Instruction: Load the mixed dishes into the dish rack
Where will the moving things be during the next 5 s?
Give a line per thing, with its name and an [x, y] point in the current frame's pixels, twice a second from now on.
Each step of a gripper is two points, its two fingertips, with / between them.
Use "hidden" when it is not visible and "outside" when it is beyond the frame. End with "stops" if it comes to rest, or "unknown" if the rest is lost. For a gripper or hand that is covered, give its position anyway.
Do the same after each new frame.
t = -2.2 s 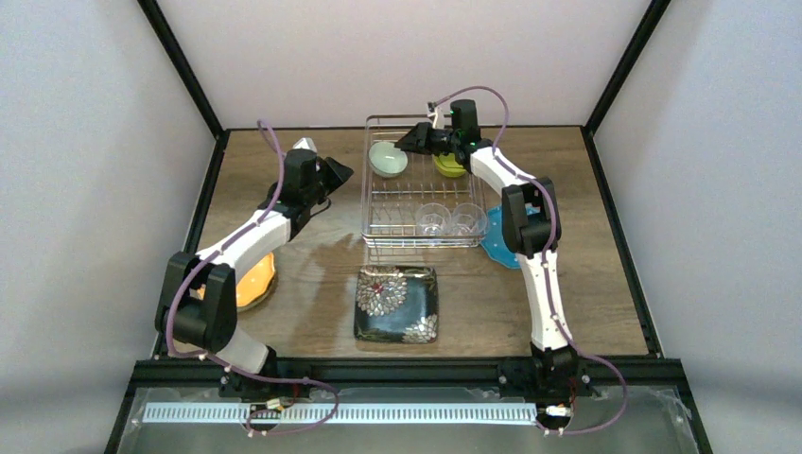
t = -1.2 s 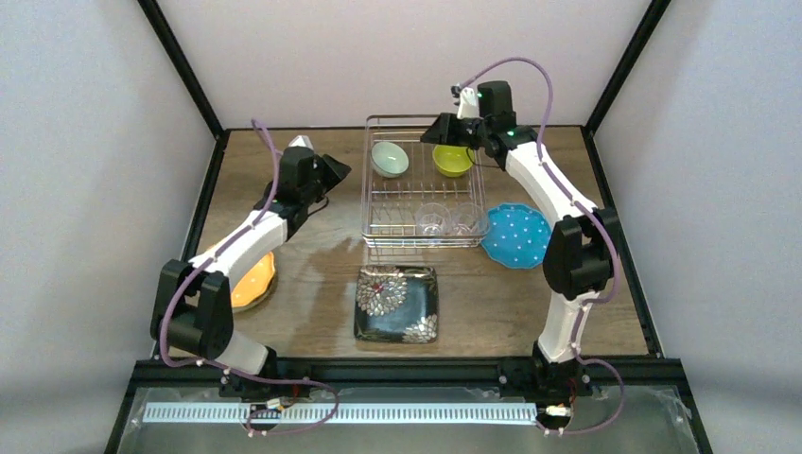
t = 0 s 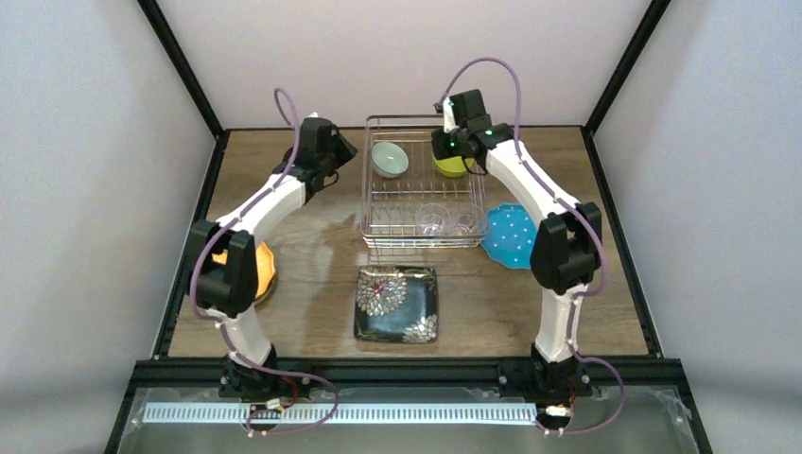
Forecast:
lime green bowl: [452, 159] [452, 159] [452, 159] [452, 159] [453, 161] [454, 162] [454, 162] [454, 161] [452, 159] [443, 151] [432, 143]
right gripper: [439, 159]/[435, 152] [434, 167]/[430, 159] [434, 171]/[430, 163] [433, 172]/[430, 165] [431, 174]/[429, 166] [429, 174]/[429, 166] [429, 172]/[429, 166] [430, 168]/[430, 162] [432, 163]/[430, 156] [426, 153]/[425, 147] [421, 144]/[420, 139]

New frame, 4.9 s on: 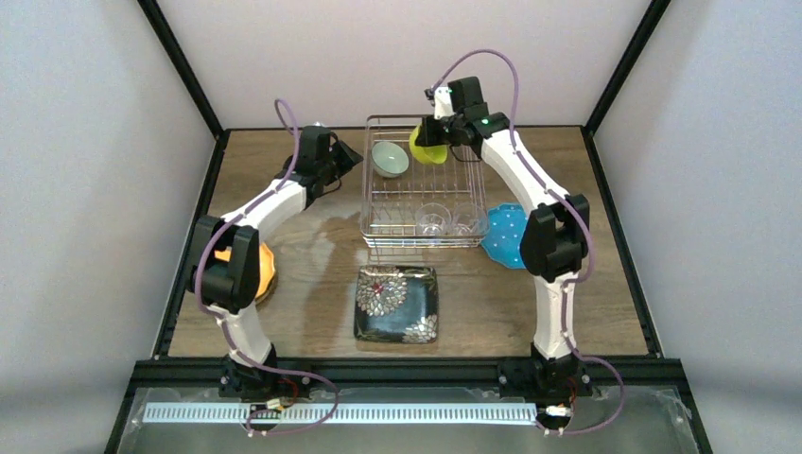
lime green bowl: [429, 144] [447, 138] [465, 131] [490, 129] [523, 159] [534, 178] stops
right gripper: [417, 145]/[417, 140] [433, 138]/[433, 133] [450, 131]/[449, 126] [470, 127]/[469, 122] [501, 154]/[501, 148] [514, 173]/[514, 168] [513, 175]/[516, 171] [493, 148]/[493, 140] [426, 132]/[420, 124] [408, 148]/[403, 141] [391, 165]/[385, 159]

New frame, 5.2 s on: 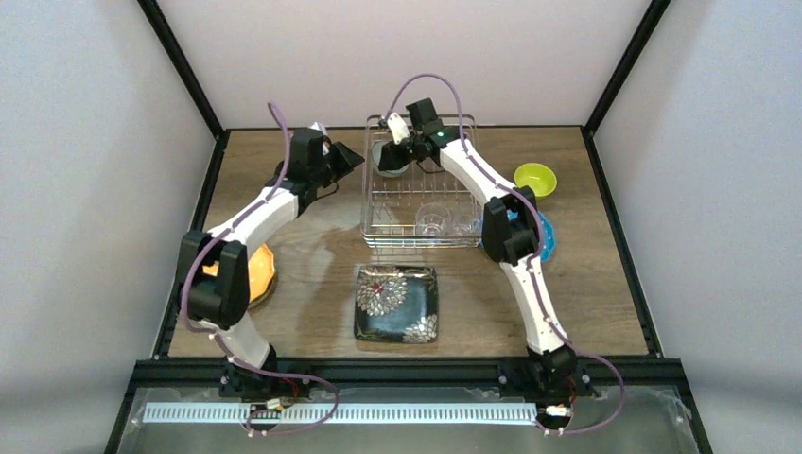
pale mint bowl: [390, 159] [390, 158] [391, 156] [394, 158] [406, 141] hidden [531, 164] [533, 171] [534, 178] stops
right gripper: [383, 172]/[378, 166] [382, 175]/[377, 170] [382, 173]/[378, 169] [383, 172]/[379, 168] [393, 156]/[389, 151] [433, 138]/[430, 133] [494, 158]/[494, 153] [510, 169]/[510, 164] [510, 176]/[511, 171] [506, 179]/[510, 173] [509, 187]/[512, 181]

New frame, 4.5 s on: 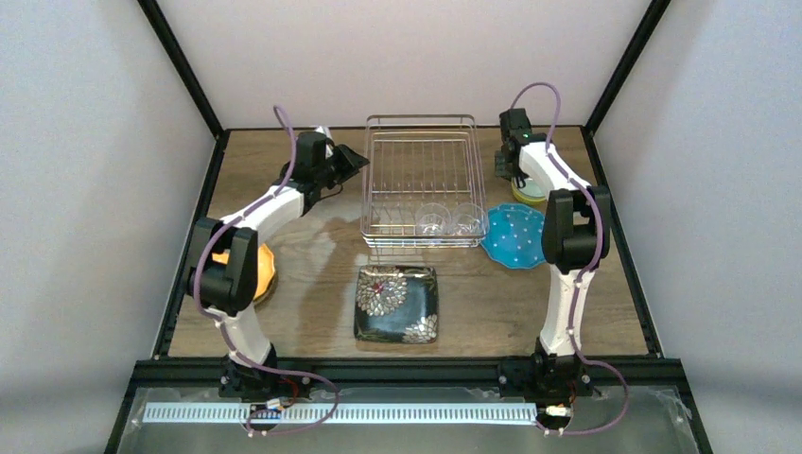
blue polka dot plate: [518, 236] [517, 238] [517, 240] [517, 242] [517, 244] [517, 246] [517, 248] [517, 250] stops
left gripper: [370, 159]/[367, 164] [370, 162]/[367, 167] [370, 165]/[367, 170] [370, 168]/[367, 173] [370, 171]/[367, 176] [370, 174]/[367, 180] [370, 178]/[367, 183] [370, 181]/[367, 186] [370, 184]/[367, 189] stops
right gripper: [506, 179]/[510, 173] [509, 187]/[513, 181] [512, 195]/[515, 189] [515, 203]/[518, 197] [518, 211]/[521, 205] [521, 219]/[523, 213] [525, 227]/[526, 221] [528, 235]/[528, 229] [531, 243]/[531, 237] [534, 251]/[534, 245] [537, 259]/[536, 253]

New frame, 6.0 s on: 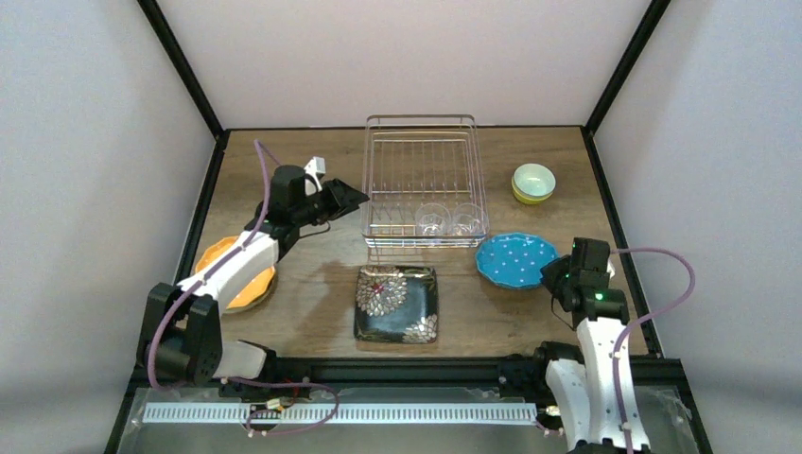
left gripper: [370, 196]/[367, 201] [388, 216]/[386, 221] [407, 236]/[404, 242] [426, 257]/[422, 263] [450, 271]/[448, 277] [472, 275]/[469, 281] [482, 273]/[480, 278] [492, 265]/[489, 271] [496, 264]/[493, 270] [499, 273]/[496, 278] [495, 279]/[491, 285]
right gripper: [543, 275]/[541, 268] [548, 270]/[547, 264] [554, 266]/[552, 259] [559, 262]/[558, 254] [564, 261]/[563, 253] [563, 243]/[565, 237] [558, 235]/[560, 230] [555, 232]/[558, 229] [550, 239]/[553, 235] [549, 242]/[551, 238] [546, 233]/[549, 229]

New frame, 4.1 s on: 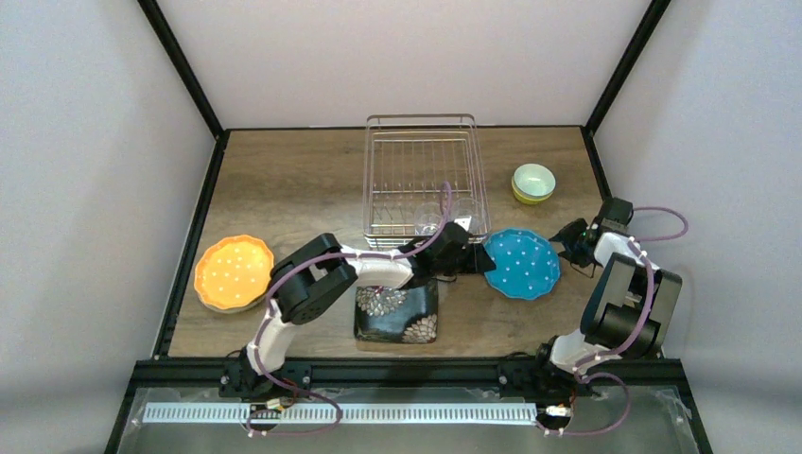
left gripper: [496, 265]/[494, 270] [500, 275]/[496, 281] [493, 279]/[489, 286] [488, 276]/[484, 285] [485, 276]/[479, 285] [479, 279]/[471, 289] [474, 281]/[464, 292] [471, 284]/[461, 295] [468, 289]/[458, 300] [474, 290]/[465, 300] [483, 290]/[475, 299]
right gripper: [549, 241]/[551, 237] [549, 242]/[551, 238] [545, 230]/[548, 226] [530, 222]/[533, 218] [507, 230]/[509, 224] [484, 246]/[485, 239] [469, 256]/[468, 247] [463, 251]/[460, 240] [458, 240]/[455, 229] [479, 242]/[478, 232] [507, 246]/[508, 237]

